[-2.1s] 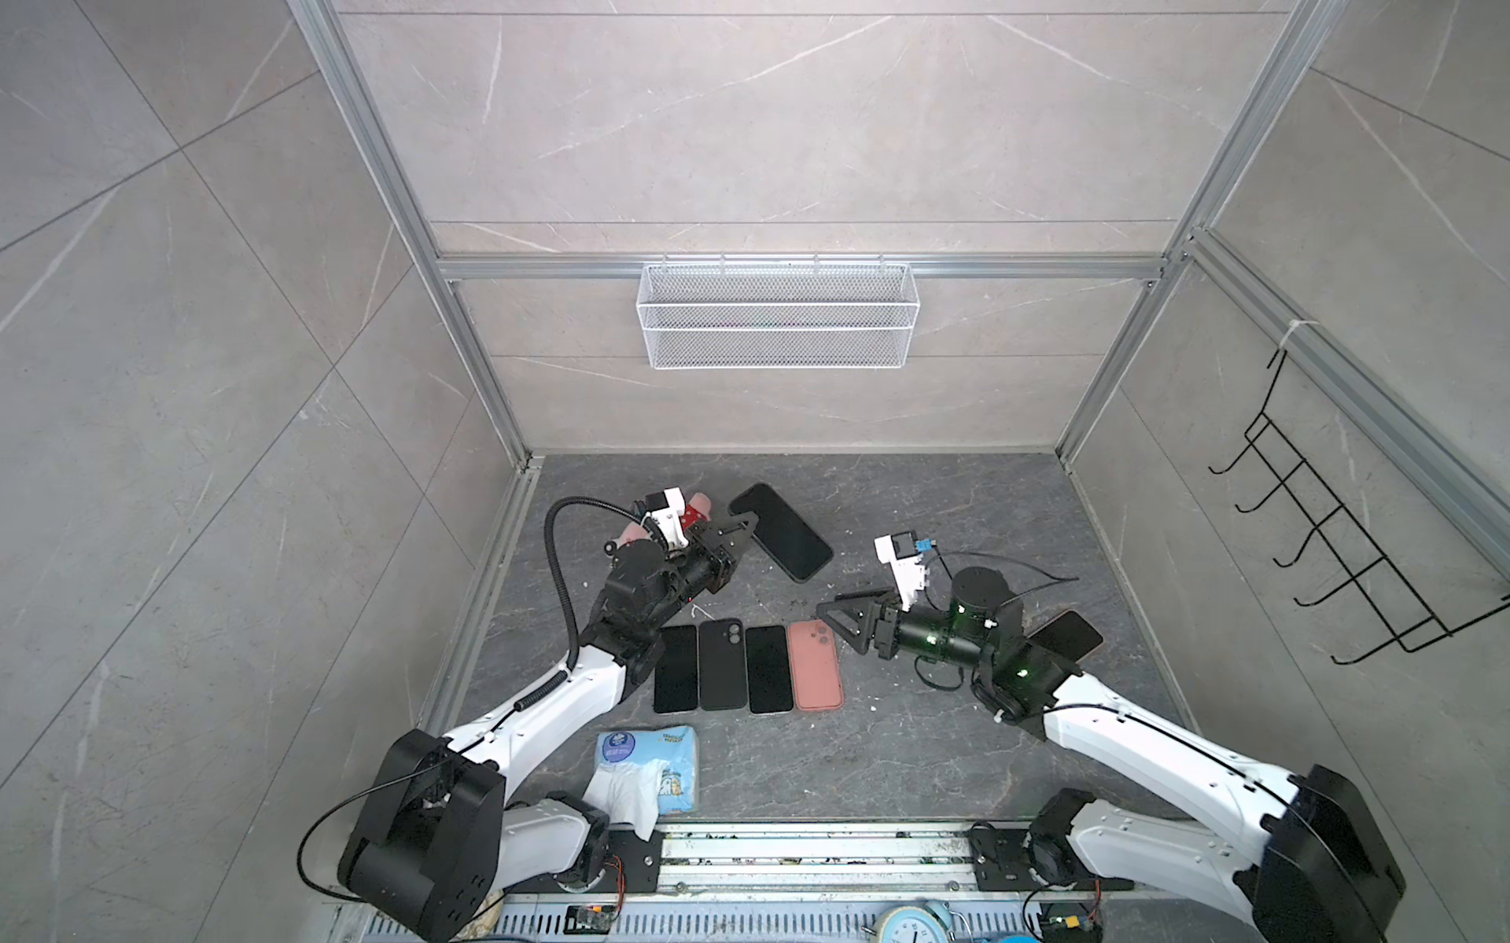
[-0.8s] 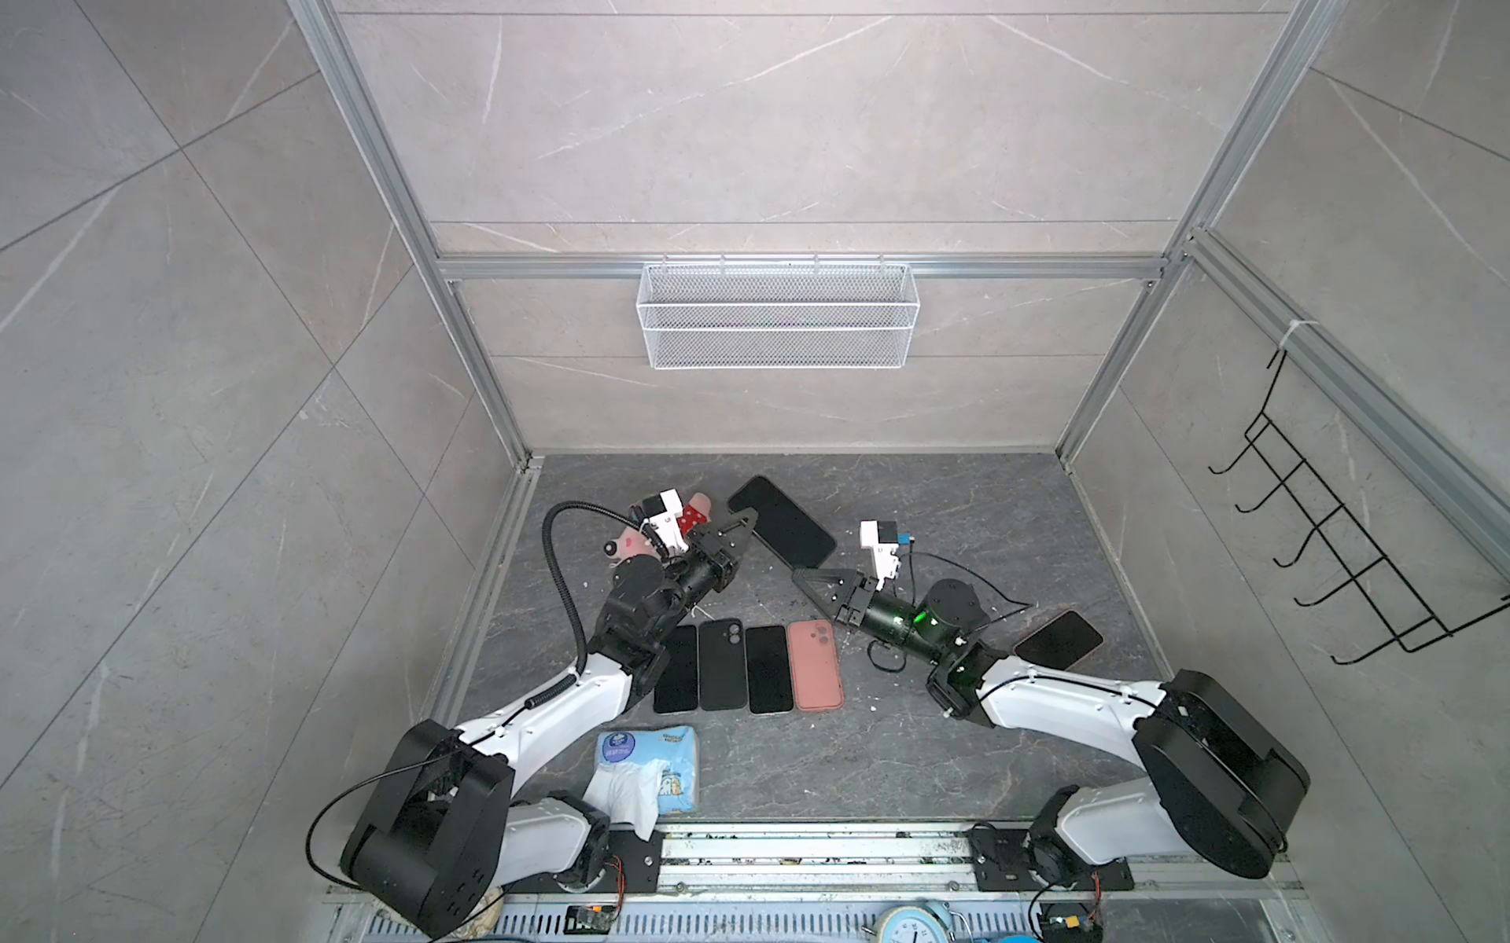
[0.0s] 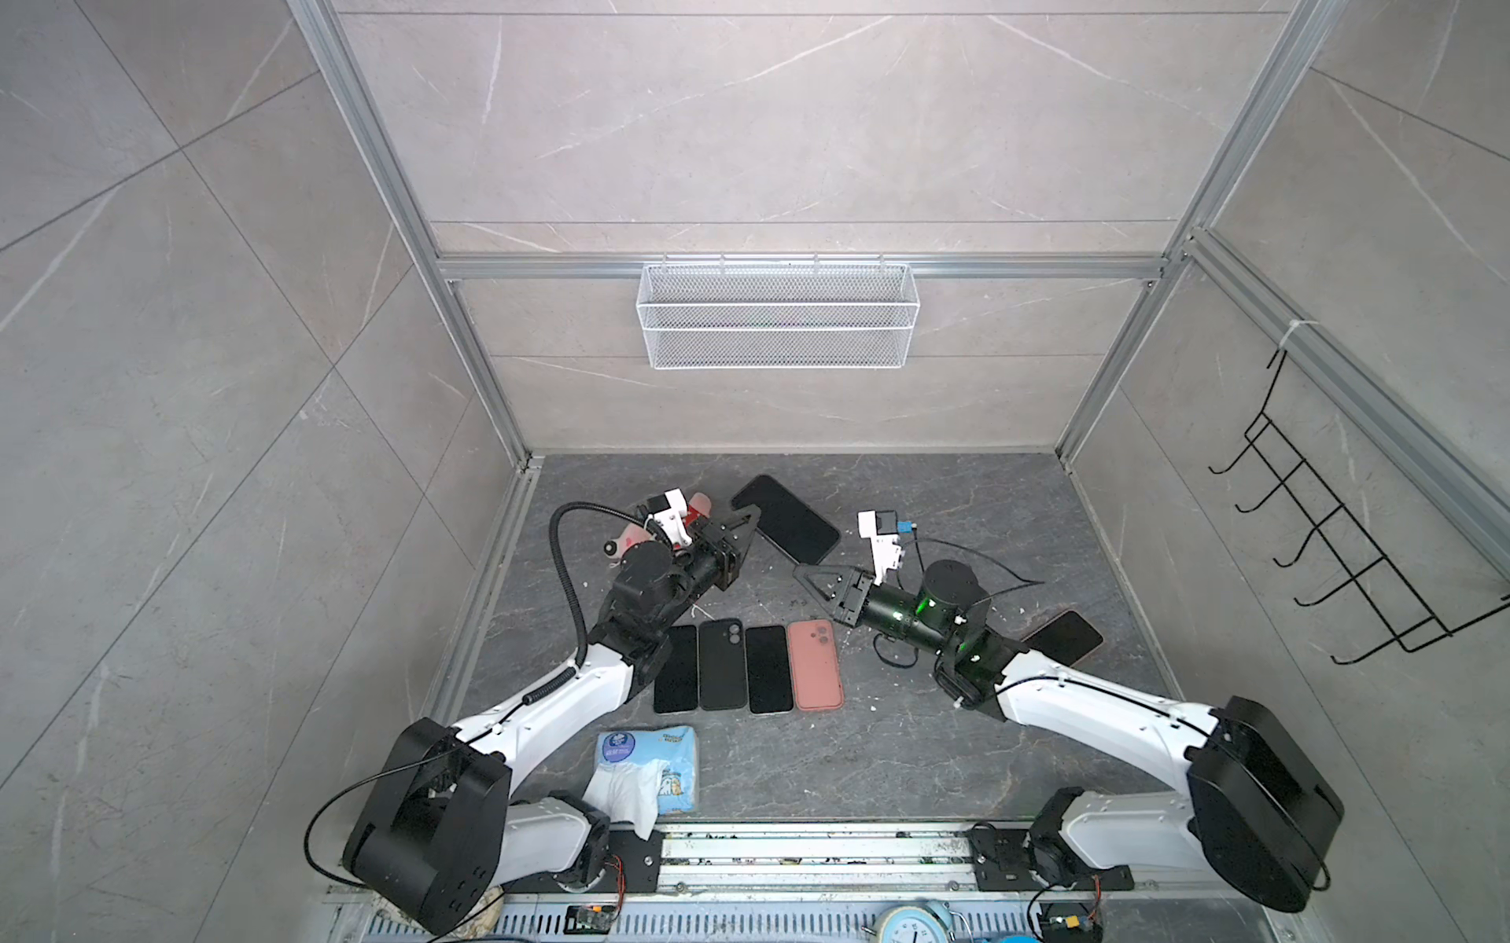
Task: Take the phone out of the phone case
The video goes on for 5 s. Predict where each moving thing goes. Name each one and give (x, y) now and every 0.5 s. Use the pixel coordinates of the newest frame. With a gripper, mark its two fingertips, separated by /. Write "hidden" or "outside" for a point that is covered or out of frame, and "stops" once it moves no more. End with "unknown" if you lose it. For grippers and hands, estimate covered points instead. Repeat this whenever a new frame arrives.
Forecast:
black smartphone: (786, 521) (801, 517) (808, 528) (800, 531) (802, 568) stops
black phone case: (786, 521) (801, 517) (808, 528) (800, 531) (802, 568) stops
left gripper: (757, 509)/(755, 523) (773, 505)/(771, 519) (783, 508)/(781, 521) (785, 501)/(783, 512) (793, 538)/(788, 547) stops
right gripper: (816, 566)/(795, 571) (828, 558)/(813, 570) (847, 573)/(831, 591) (854, 604)/(832, 626) (831, 620)/(814, 645) (835, 615)/(821, 636) stops

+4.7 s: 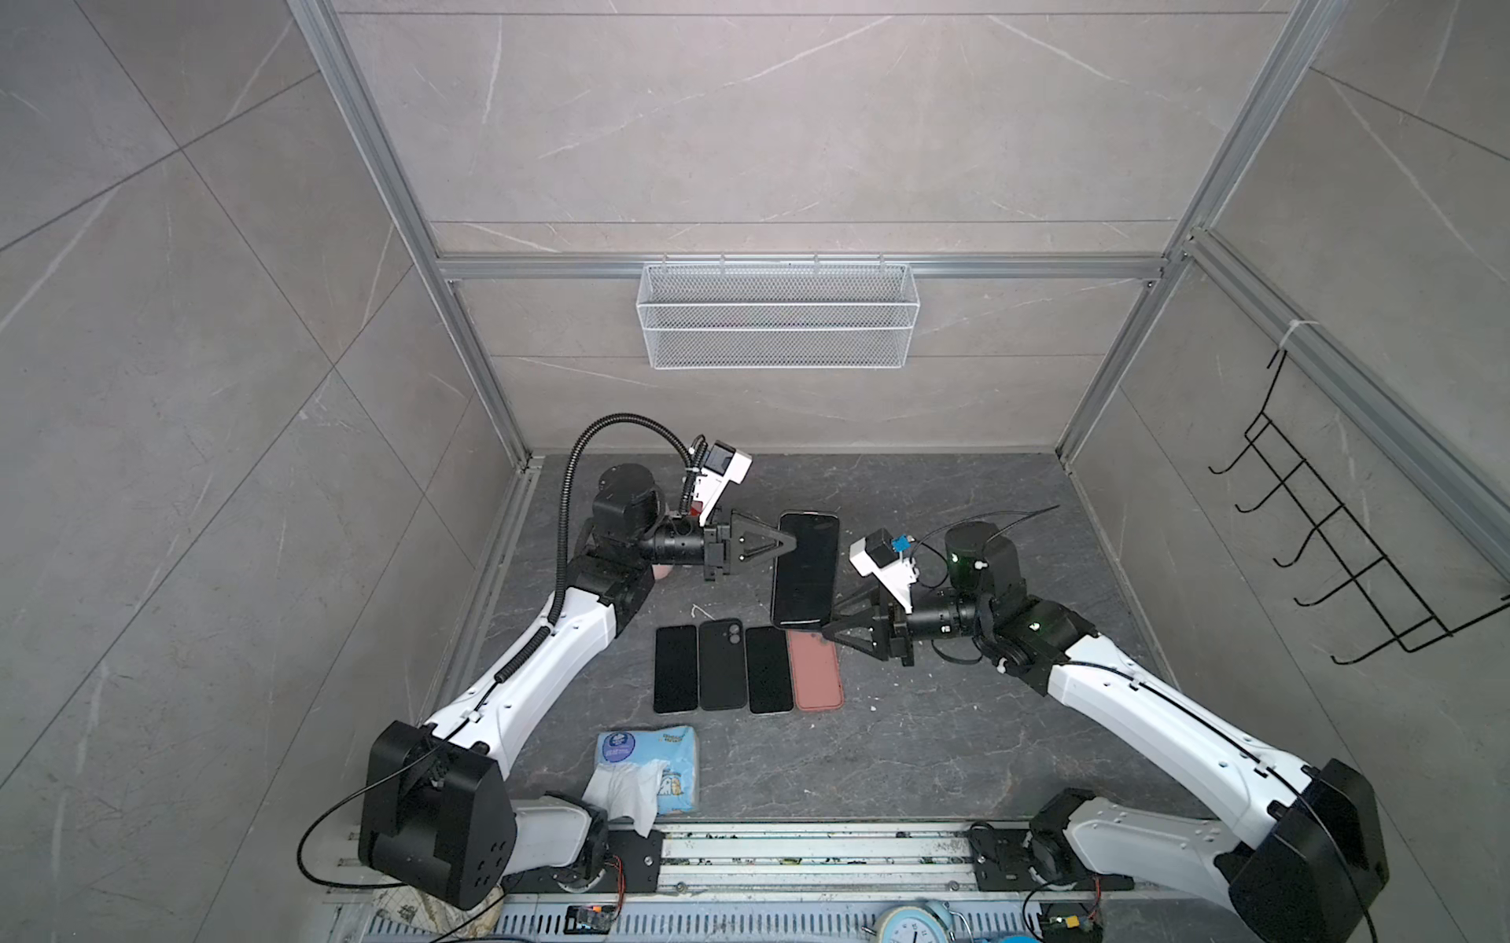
black smartphone: (805, 571) (807, 571) (818, 570) (830, 559) (830, 591) (818, 596) (813, 560) (818, 540) (820, 538) (826, 546) (830, 568)
black phone case: (805, 571) (807, 571) (818, 570) (830, 559) (830, 591) (818, 596) (813, 560) (818, 540) (820, 538) (826, 546) (830, 568)
left gripper: (795, 540)/(790, 549) (800, 538)/(795, 548) (814, 534)/(810, 544) (835, 519)/(830, 531) (837, 547)/(830, 559) (825, 556)/(818, 568) (804, 522)/(799, 536) (802, 502)/(797, 516) (801, 503)/(797, 517) (807, 513)/(805, 527) (817, 533)/(813, 547)
right gripper: (835, 606)/(821, 629) (834, 609)/(820, 628) (834, 612)/(820, 628) (837, 604)/(823, 619) (872, 585)/(858, 603) (902, 558)/(876, 579) (872, 587)/(855, 600) (849, 594)/(835, 604) (847, 592)/(831, 602) (858, 583)/(846, 599) (867, 593)/(859, 612)

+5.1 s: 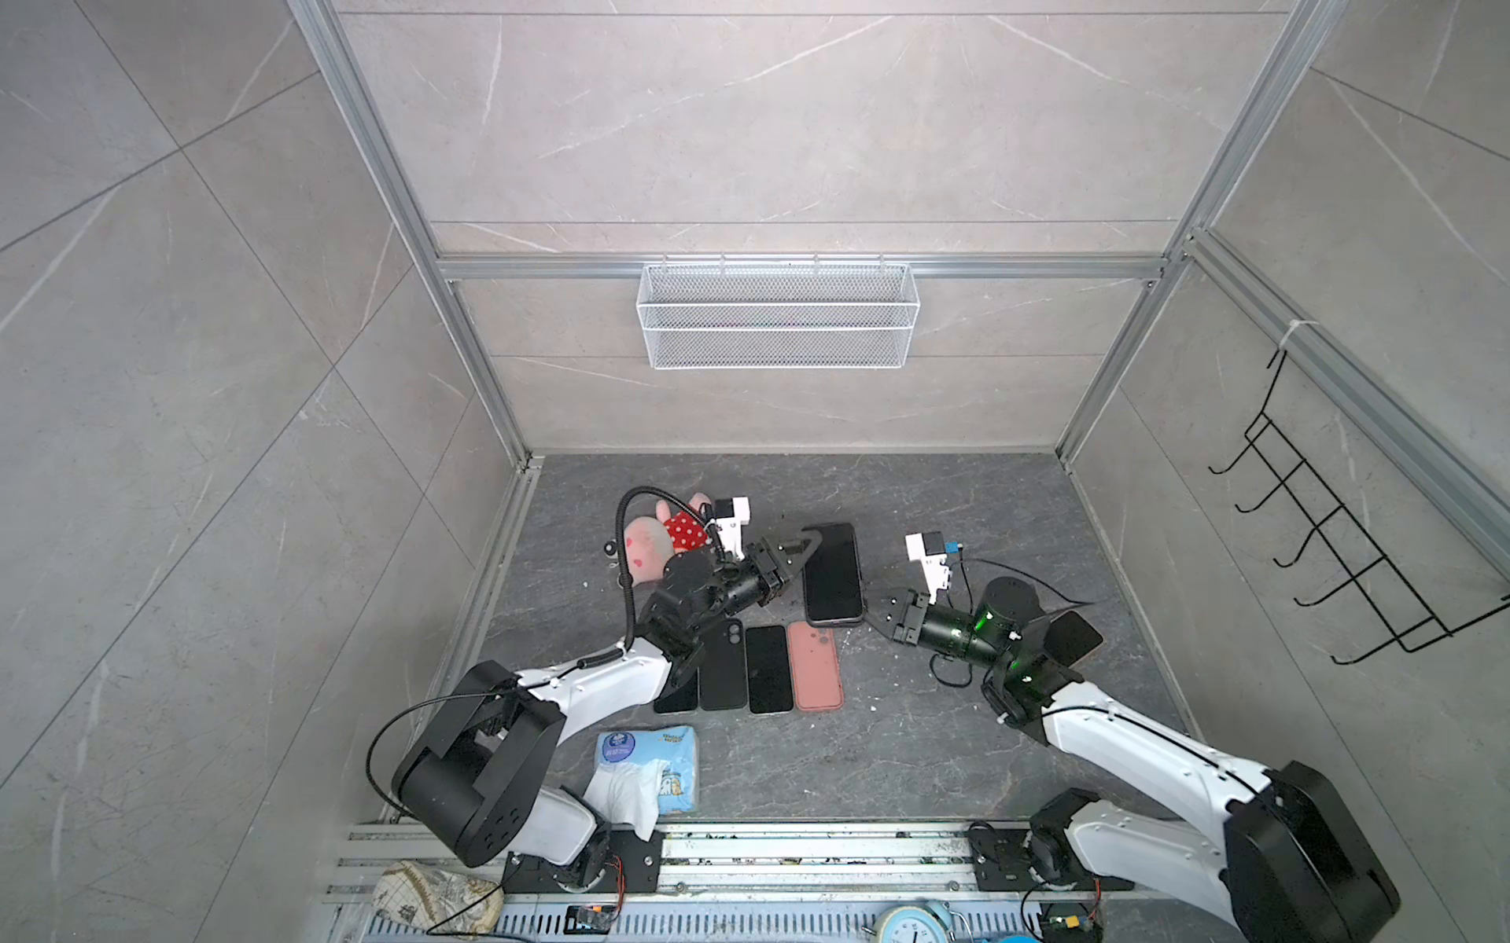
black smartphone: (830, 573) (864, 625) (868, 637) (878, 641) hidden hidden hidden (889, 641) (885, 660) (887, 660) (873, 641)
black phone case: (830, 573) (866, 629) (873, 641) (885, 641) hidden hidden hidden (939, 626) (937, 633) stops
left gripper: (819, 538)/(814, 552) (852, 582)/(842, 611) (875, 622)/(866, 646) (893, 622)/(886, 646) (897, 622)/(890, 646) (900, 624)/(891, 644) (908, 618)/(897, 638) (907, 630)/(889, 649) (902, 672)/(878, 681) (904, 684)/(880, 691) (892, 667)/(871, 677)
right gripper: (868, 596)/(861, 615) (887, 625)/(880, 646) (890, 632)/(882, 653) (890, 632)/(882, 653) (890, 632)/(882, 653) (891, 632)/(884, 653) (906, 632)/(899, 653) (956, 624)/(952, 642) stops

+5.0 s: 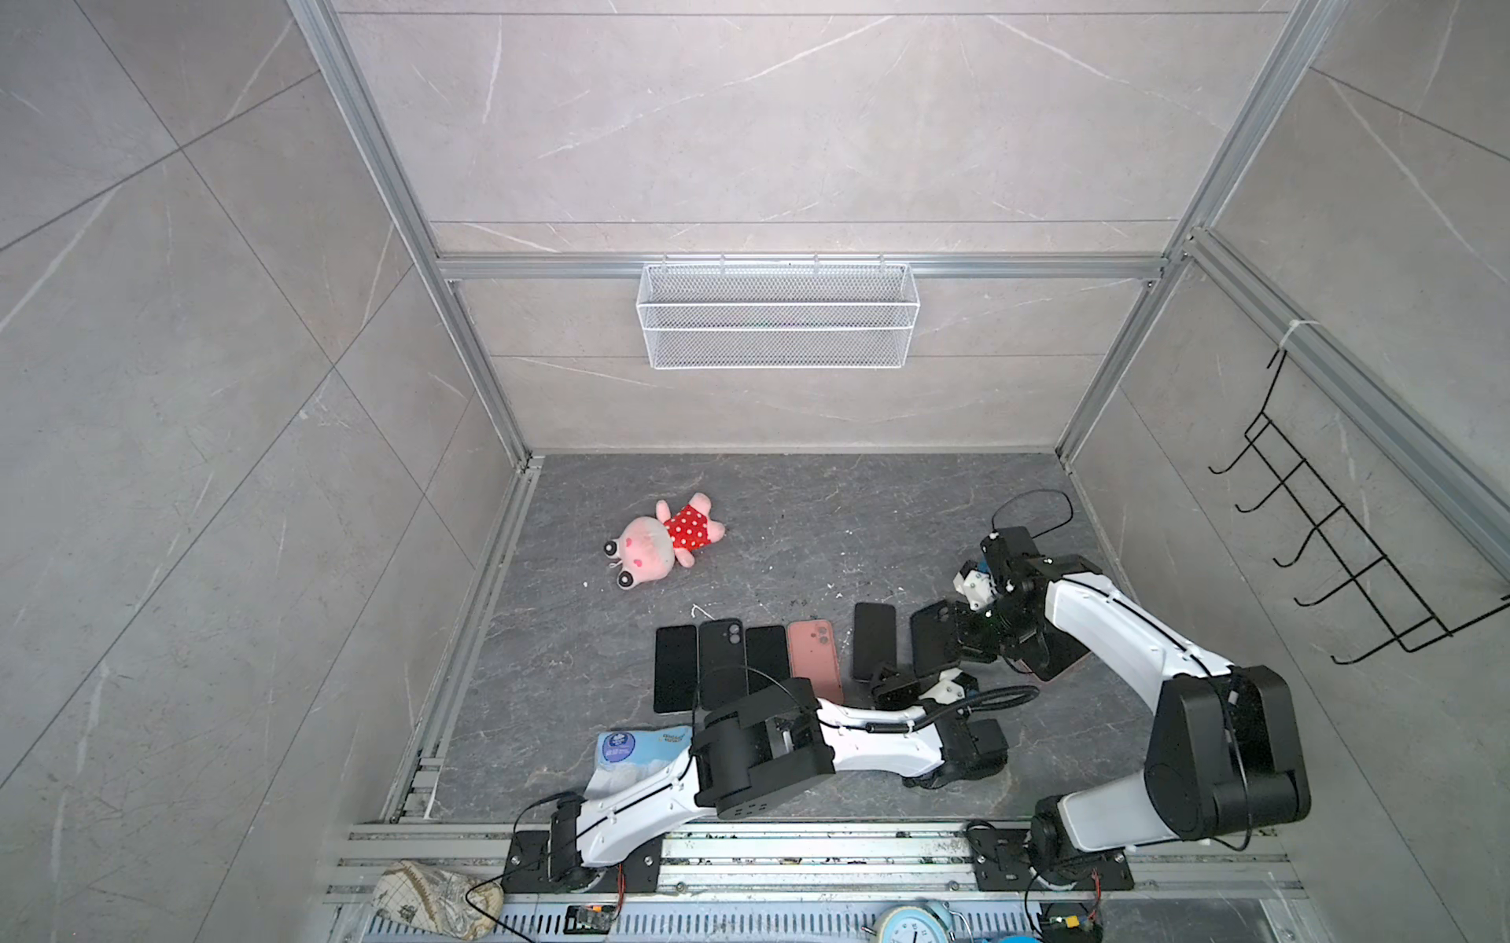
black smartphone: (873, 641) (871, 637) (869, 637) (853, 639) (813, 649) (797, 653) stops
black phone case: (934, 639) (920, 646) (914, 642) (894, 640) (857, 655) (845, 658) stops
black smartphone: (675, 667) (675, 667) (675, 667) (667, 669) (627, 676) (613, 679) stops
dark grey phone case: (722, 662) (722, 662) (722, 662) (714, 664) (674, 674) (661, 677) stops
black smartphone: (769, 667) (769, 667) (769, 667) hidden (708, 681) stops
salmon pink phone case: (814, 665) (814, 665) (814, 665) (807, 667) (770, 676) (755, 679) stops
left gripper: (892, 667)/(871, 677) (871, 658)/(845, 667) (858, 628)/(843, 635) (814, 620)/(824, 646) (805, 618)/(815, 646) (797, 618)/(807, 646) (783, 620)/(790, 648) stops
right gripper: (956, 625)/(953, 641) (939, 625)/(939, 641) (933, 625)/(935, 642) (913, 628)/(913, 647) (878, 641)/(879, 662) (868, 644)/(873, 667) (989, 587)/(984, 620) (1019, 613)/(1085, 679) (1019, 611)/(1084, 672) (1018, 613)/(1084, 667) (1010, 619)/(1077, 661)

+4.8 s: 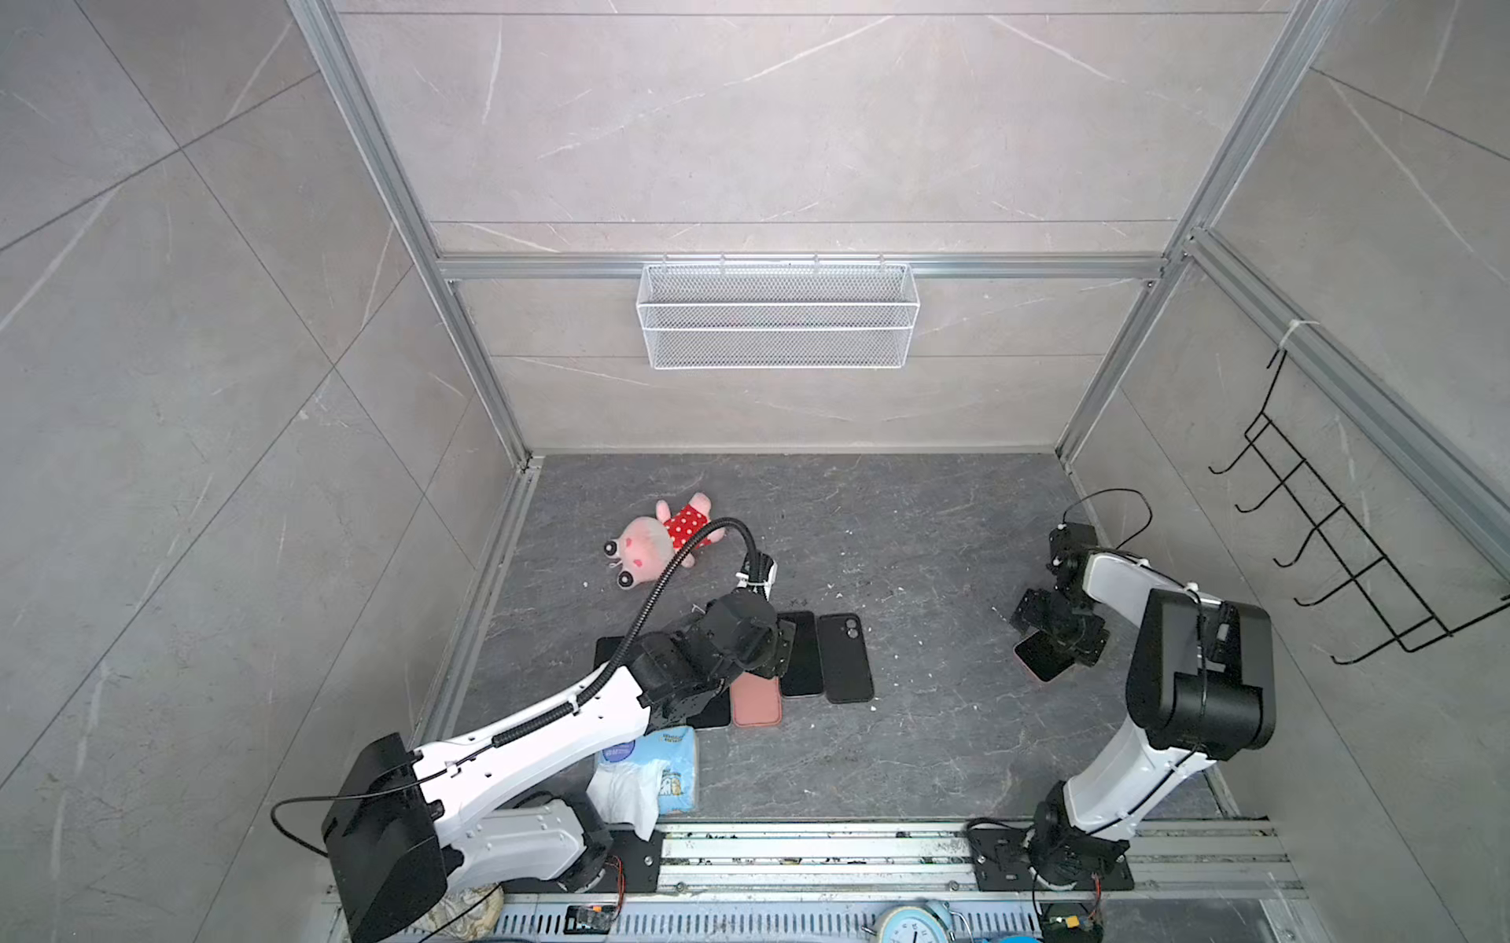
phone in pale pink case: (1057, 644) (1057, 644) (1057, 644) (1057, 644) (1055, 642) (1029, 640) (981, 639) (918, 639) (886, 643) (851, 615) (815, 582)
left gripper: (783, 620)/(790, 648) (785, 620)/(792, 648) (789, 620)/(794, 648) (790, 620)/(795, 648) (792, 620)/(797, 648) (803, 617)/(803, 647) (826, 605)/(822, 636) (855, 603)/(848, 630) (865, 610)/(860, 629) (834, 586)/(830, 602) (798, 556)/(796, 571)
right gripper: (1015, 618)/(1085, 662) (1002, 622)/(1061, 658) (1009, 626)/(1073, 670) (1012, 627)/(1081, 681) (1014, 629)/(1075, 677) (995, 631)/(1048, 673) (958, 630)/(1002, 665) (907, 633)/(937, 668) (891, 636)/(913, 672) (874, 624)/(886, 651) (855, 609)/(858, 628)

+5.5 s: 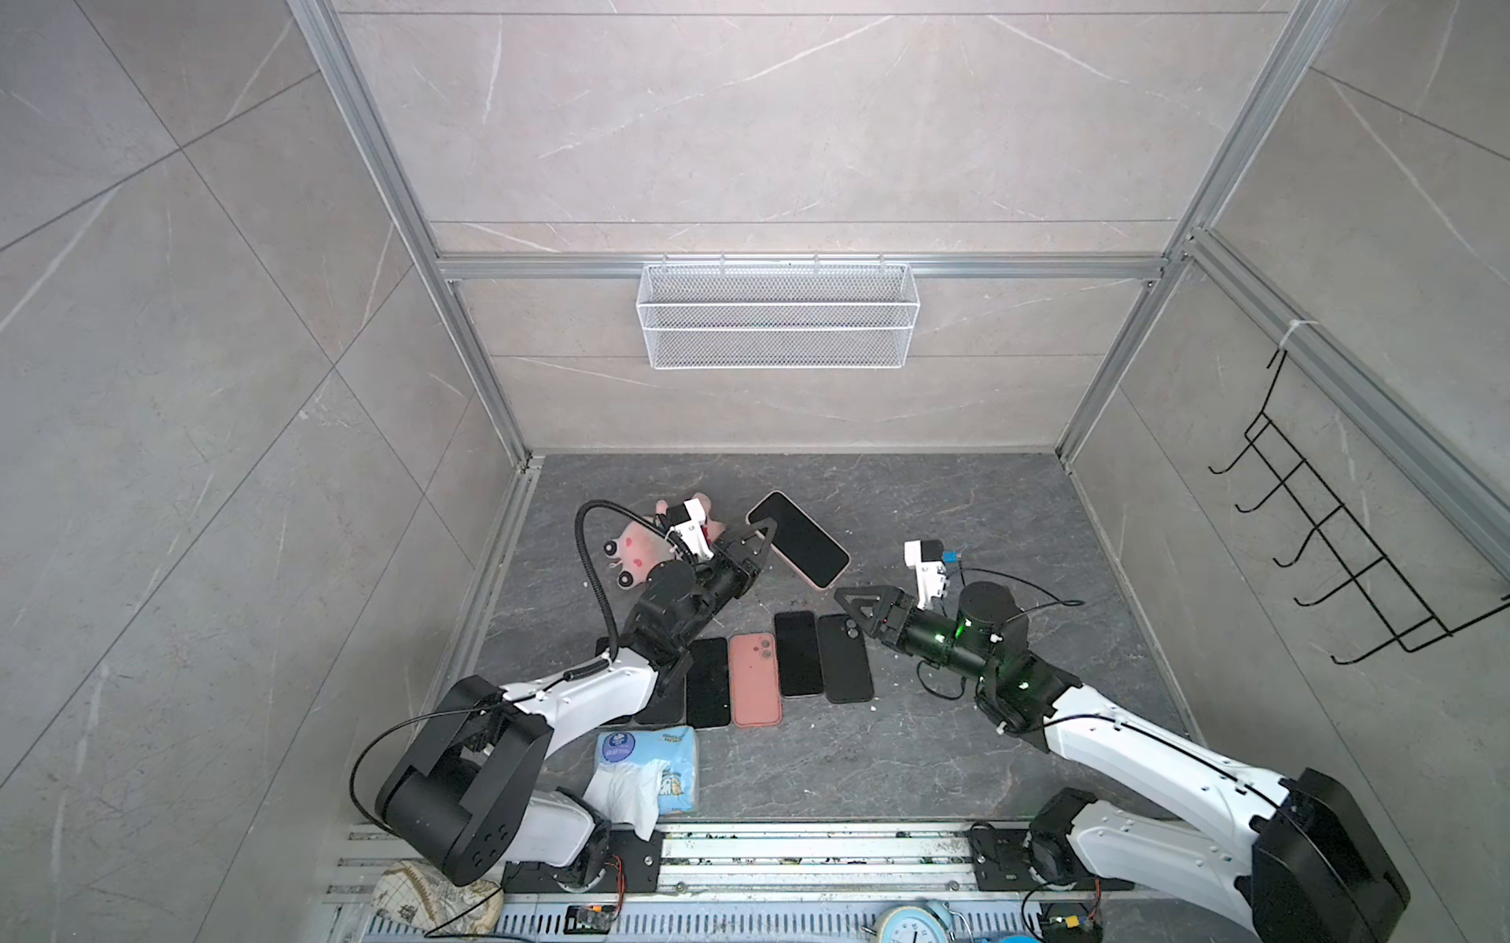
phone in pale pink case: (797, 540) (802, 533) (797, 530) (794, 536) (781, 531) (772, 524) (766, 521) (762, 521) (761, 521) (762, 523) (749, 516)
left gripper: (774, 523)/(771, 538) (776, 519)/(774, 533) (771, 519)/(769, 533) (768, 522)/(765, 537) (755, 516)/(752, 530) (744, 509)/(743, 523) (735, 510)/(735, 524) (730, 512)/(731, 526) (729, 511)/(731, 525) (731, 509)/(731, 523) (718, 500)/(718, 514)
right gripper: (835, 589)/(845, 611) (816, 580)/(826, 604) (814, 575)/(821, 596) (805, 586)/(814, 606) (819, 597)/(827, 617) (800, 596)/(808, 620) (789, 578)/(788, 598) (796, 566)/(786, 580) (796, 563)/(784, 572) (801, 562)/(786, 574) (840, 565)/(821, 579)

